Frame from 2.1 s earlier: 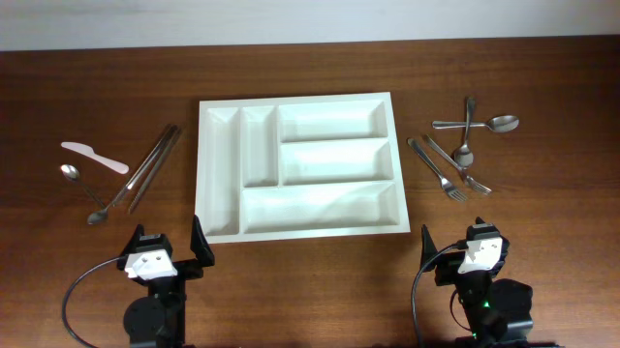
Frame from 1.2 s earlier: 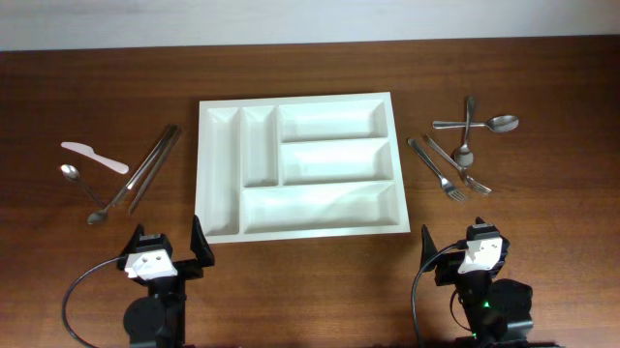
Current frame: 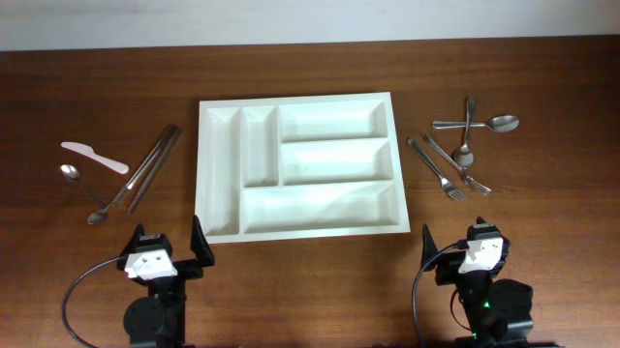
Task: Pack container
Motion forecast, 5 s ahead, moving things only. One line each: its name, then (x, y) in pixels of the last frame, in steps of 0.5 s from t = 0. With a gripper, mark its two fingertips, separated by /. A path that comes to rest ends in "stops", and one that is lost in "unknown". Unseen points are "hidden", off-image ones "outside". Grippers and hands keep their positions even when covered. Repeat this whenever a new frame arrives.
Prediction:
metal fork: (438, 171) (438, 171) (438, 171) (438, 171) (438, 171) (438, 171) (438, 171) (439, 171) (440, 170) (442, 166) (446, 153)
metal fork: (457, 166) (457, 166) (457, 166) (457, 166) (457, 166) (457, 166) (457, 166) (455, 164) (452, 161) (451, 157) (458, 150)
robot's right gripper: (425, 227)/(475, 220) (444, 210)/(501, 205) (457, 164)/(521, 160) (427, 137)/(480, 130) (461, 151)/(502, 161) (452, 158)/(489, 167) (450, 176)/(484, 183) (451, 201)/(473, 206) (454, 197)/(472, 201) (456, 190)/(469, 193) (462, 189)/(462, 189)

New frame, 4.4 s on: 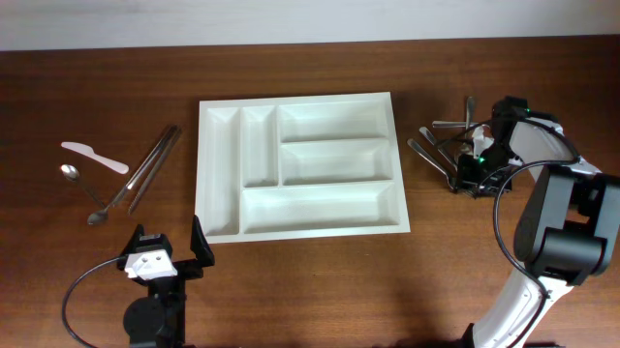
metal fork: (441, 169) (445, 156) (450, 143) (446, 128) (438, 117) (442, 114) (454, 105) (461, 79) (432, 74) (366, 80) (339, 111)
metal fork: (449, 159) (456, 152) (462, 145) (466, 141) (466, 141) (466, 141) (466, 141) (466, 141) (466, 141) (466, 141) hidden
large metal spoon: (478, 124) (484, 122) (490, 120) stops
large metal spoon: (467, 133) (471, 126) (476, 118) (479, 113) (479, 113) (479, 113) (479, 113) (479, 113) (479, 113) (479, 113) hidden
robot's right gripper: (455, 193)/(471, 196) (462, 189)/(462, 189) (462, 188)/(462, 188) (459, 137)/(459, 137) (447, 125)/(447, 125) (457, 121)/(457, 121) (475, 100)/(475, 100) (483, 73)/(483, 73) (455, 65)/(455, 65) (392, 65)/(392, 65) (354, 101)/(354, 101)

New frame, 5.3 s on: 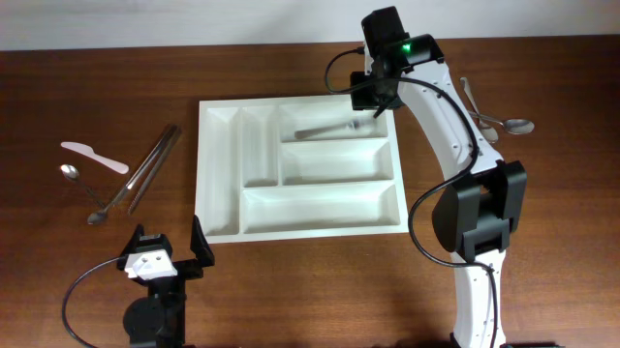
metal fork: hidden hidden (466, 141) (466, 141) (466, 141) (466, 141) (464, 141) (464, 140) (469, 142) (453, 122) (431, 97)
robot's right gripper: (354, 103)/(373, 103) (384, 110)/(405, 109) (462, 115)/(498, 122) (452, 147)/(483, 152) (451, 153)/(477, 157) (456, 149)/(483, 154) (451, 155)/(474, 159) (456, 157)/(464, 158) (464, 158)/(464, 158) (463, 156)/(463, 156) (451, 102)/(451, 102)

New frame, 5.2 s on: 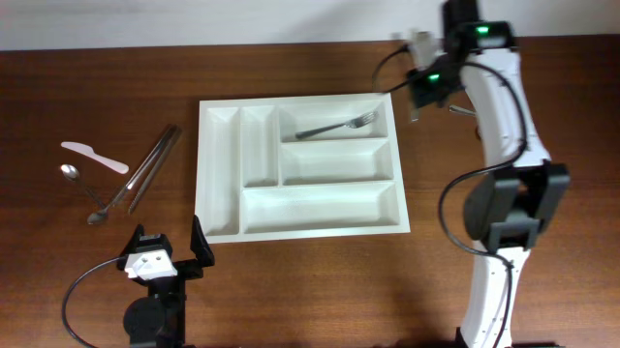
metal fork: (422, 87) (330, 104) (320, 117) (324, 123) (326, 129) (328, 135) stops
robot's right gripper: (409, 98)/(409, 98) (335, 117)/(335, 117) (338, 132)/(338, 132) (357, 121)/(358, 118) (346, 113)/(370, 88) (432, 75)/(472, 79) (514, 93)/(541, 113) (518, 113)/(537, 134) (519, 108)/(536, 127) (521, 116)/(532, 131) (523, 119)/(529, 127)

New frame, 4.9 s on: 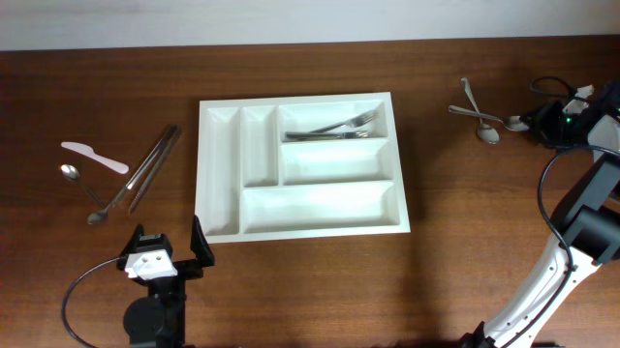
large metal spoon: (493, 118) (493, 118) (496, 106) (499, 93) (479, 97) (440, 109) (402, 122) (372, 142) (356, 157) (356, 159) (340, 170)
large metal spoon: (479, 113) (479, 113) (473, 116) (468, 119) (464, 120) stops
robot's right gripper: (523, 118)/(529, 127) (524, 122)/(527, 126) (521, 121)/(521, 121) (533, 99)/(533, 99) (528, 90)/(528, 90) (445, 100)/(445, 100) (431, 105)/(431, 105) (390, 123)/(391, 123) (380, 141)/(380, 141) (380, 143)/(380, 143) (367, 144)/(382, 146)

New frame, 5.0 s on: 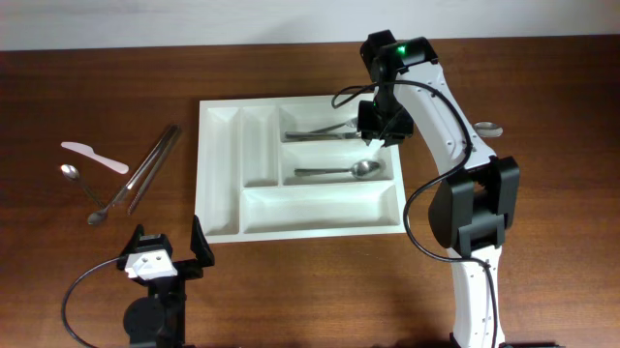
robot's right gripper: (367, 144)/(382, 146) (418, 115)/(450, 126) (490, 90)/(516, 110) (493, 112)/(515, 131) (489, 117)/(507, 136) (488, 121)/(496, 130) (490, 126)/(490, 126) (488, 121)/(488, 121) (489, 120)/(489, 120) (504, 131)/(504, 131) (500, 122)/(500, 122)

